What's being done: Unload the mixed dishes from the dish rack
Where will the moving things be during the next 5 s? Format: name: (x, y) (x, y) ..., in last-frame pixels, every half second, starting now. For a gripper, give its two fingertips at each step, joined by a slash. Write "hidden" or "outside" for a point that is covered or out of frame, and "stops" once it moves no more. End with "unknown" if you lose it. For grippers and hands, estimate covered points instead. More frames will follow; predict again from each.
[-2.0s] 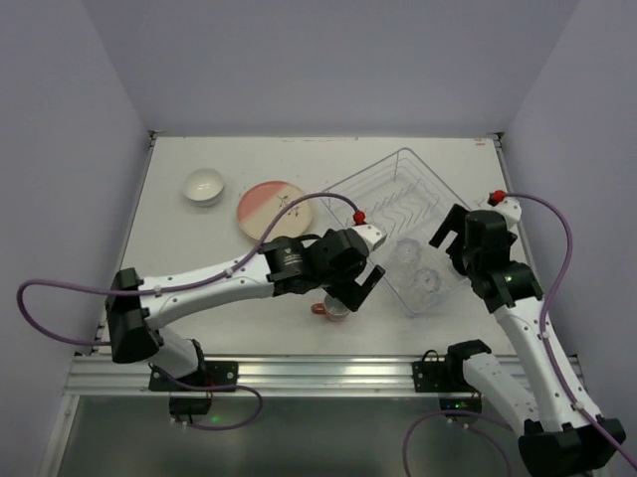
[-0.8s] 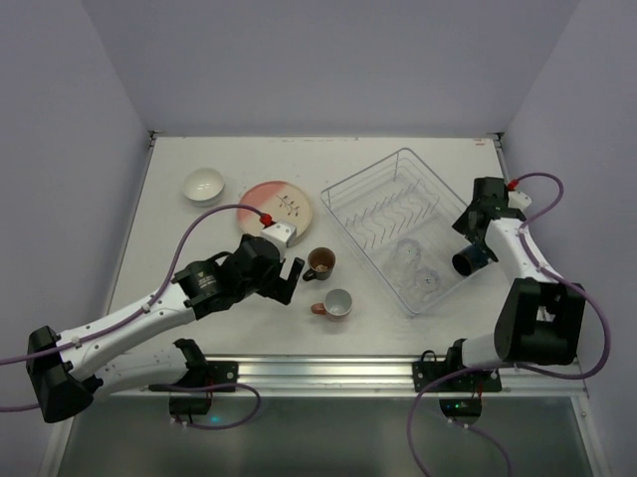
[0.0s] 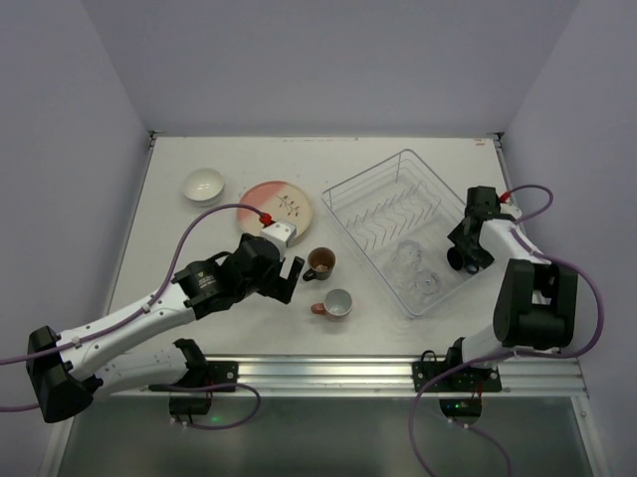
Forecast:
dark blue mug: (465, 256) (462, 256) (460, 253) (462, 246) (455, 232) (428, 225) (408, 232) (420, 227) (433, 235) (438, 242) (434, 248)
robot's left gripper: (261, 267)/(294, 283) (260, 266)/(293, 282) (257, 263)/(291, 278) (247, 255)/(283, 268) (281, 241)/(313, 252) (306, 211)/(338, 221) (342, 242)/(362, 248) (370, 258)/(385, 268) (392, 257)/(407, 270) (390, 227)/(414, 256) (403, 229)/(420, 253)
robot's right gripper: (460, 245)/(481, 263) (457, 242)/(479, 259) (456, 239)/(478, 256) (457, 229)/(479, 246) (455, 214)/(475, 230) (402, 223)/(422, 217) (394, 230)/(409, 216) (425, 215)/(431, 215) (440, 219)/(441, 229) (441, 225)/(441, 240) (437, 228)/(434, 245)

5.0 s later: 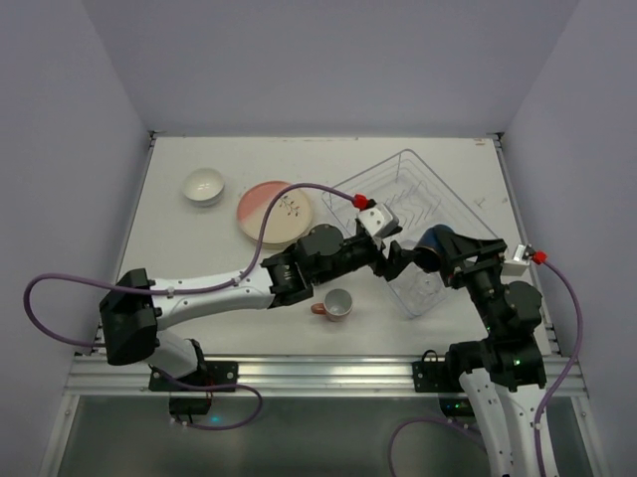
dark blue mug: (434, 248) (430, 248) (417, 249) (327, 252) (304, 273) (291, 293) stops
robot's left gripper: (403, 230)/(420, 253) (420, 238)/(425, 245) (408, 241)/(410, 242) (312, 246)/(314, 247) (281, 296)/(283, 297) (280, 293)/(281, 294) (271, 279)/(291, 288) (226, 230)/(266, 238) (209, 242)/(249, 246) (220, 242)/(259, 247) (226, 243)/(264, 250)
robot's right gripper: (437, 228)/(434, 245) (434, 230)/(431, 246) (435, 226)/(437, 247) (437, 216)/(461, 232) (426, 228)/(457, 235) (421, 232)/(452, 237) (419, 235)/(449, 238) (405, 239)/(437, 245) (397, 251)/(433, 251) (392, 252)/(426, 256) (399, 247)/(430, 256)

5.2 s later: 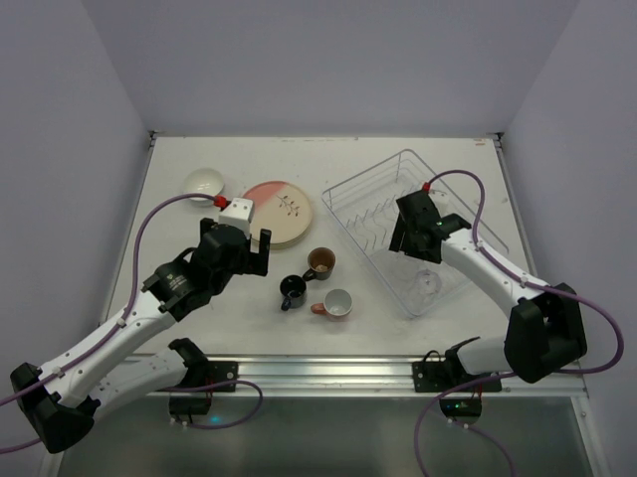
clear drinking glass: (404, 257) (403, 255) (404, 253) (406, 251) (418, 239) (416, 223) (391, 240) (372, 245) (324, 227) (226, 223) (202, 232)
robot's left gripper: (228, 244)/(265, 251) (228, 243)/(265, 251) (228, 243)/(265, 251) (225, 243)/(263, 250) (222, 241)/(261, 247) (307, 233)/(326, 246) (359, 248)/(361, 274) (369, 273)/(369, 273) (335, 235)/(335, 235) (216, 227)/(217, 227) (217, 230)/(218, 230)
robot's right gripper: (400, 248)/(426, 255) (395, 247)/(425, 253) (394, 249)/(421, 251) (394, 245)/(422, 246) (402, 231)/(430, 233) (402, 227)/(427, 221) (385, 255)/(397, 232) (378, 269)/(385, 241) (404, 228)/(435, 222) (408, 234)/(445, 237) (413, 238)/(451, 241)

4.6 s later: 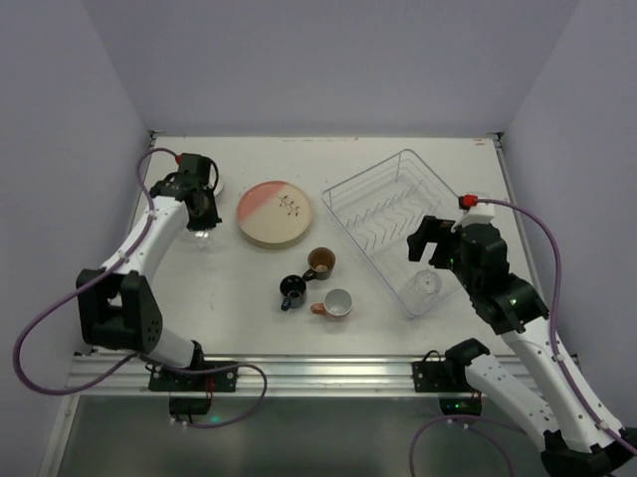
robot's left gripper: (210, 228)/(211, 228) (218, 231)/(219, 231) (211, 235)/(229, 234) (215, 216)/(252, 218) (216, 241)/(250, 245) (227, 242)/(260, 248) stops
robot's right gripper: (410, 237)/(448, 240) (412, 239)/(449, 241) (410, 239)/(446, 238) (416, 234)/(452, 241) (409, 255)/(446, 263) (416, 267)/(451, 282) (412, 264)/(444, 283) (409, 268)/(441, 285) (413, 271)/(442, 287) (415, 273)/(439, 286) (410, 270)/(435, 282)

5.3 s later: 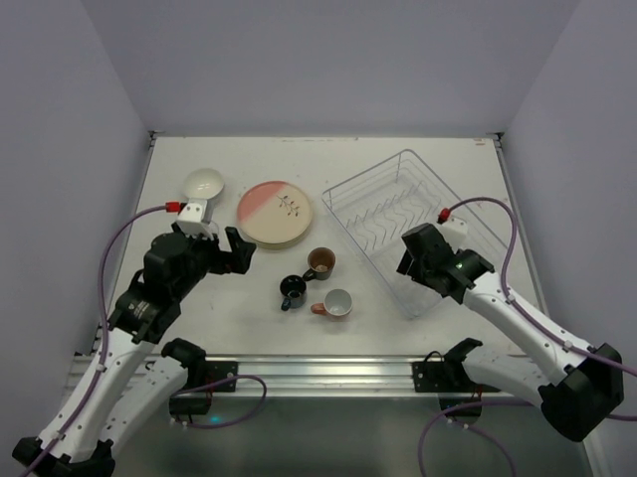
clear drinking glass: (415, 280) (426, 251) (399, 232) (388, 247) (354, 243) (268, 232) (221, 248) (232, 256) (242, 267) stops
robot's left gripper: (220, 239)/(254, 244) (272, 237)/(293, 247) (355, 244)/(356, 266) (373, 272)/(370, 280) (374, 264)/(374, 265) (242, 240)/(243, 240) (236, 258)/(236, 258) (247, 262)/(248, 263) (254, 273)/(257, 274) (235, 250)/(269, 260) (169, 228)/(210, 222)
robot's right gripper: (408, 265)/(433, 276) (425, 231)/(448, 243) (406, 227)/(421, 223) (392, 255)/(399, 236) (399, 246)/(419, 226) (419, 227)/(453, 231) (408, 237)/(441, 238) (403, 243)/(435, 240) (402, 244)/(434, 241) (402, 243)/(434, 240) (428, 237)/(466, 238)

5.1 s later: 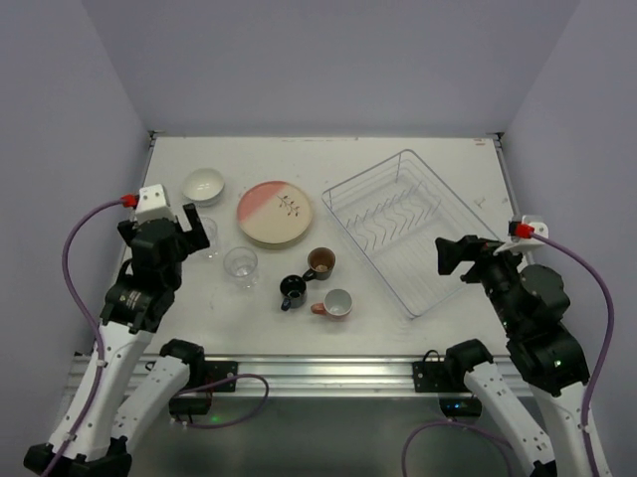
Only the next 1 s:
robot's left gripper: (155, 233)/(195, 223) (134, 248)/(174, 233) (135, 251)/(176, 237)
robot's right gripper: (438, 238)/(478, 238) (452, 249)/(493, 248) (458, 259)/(499, 258)

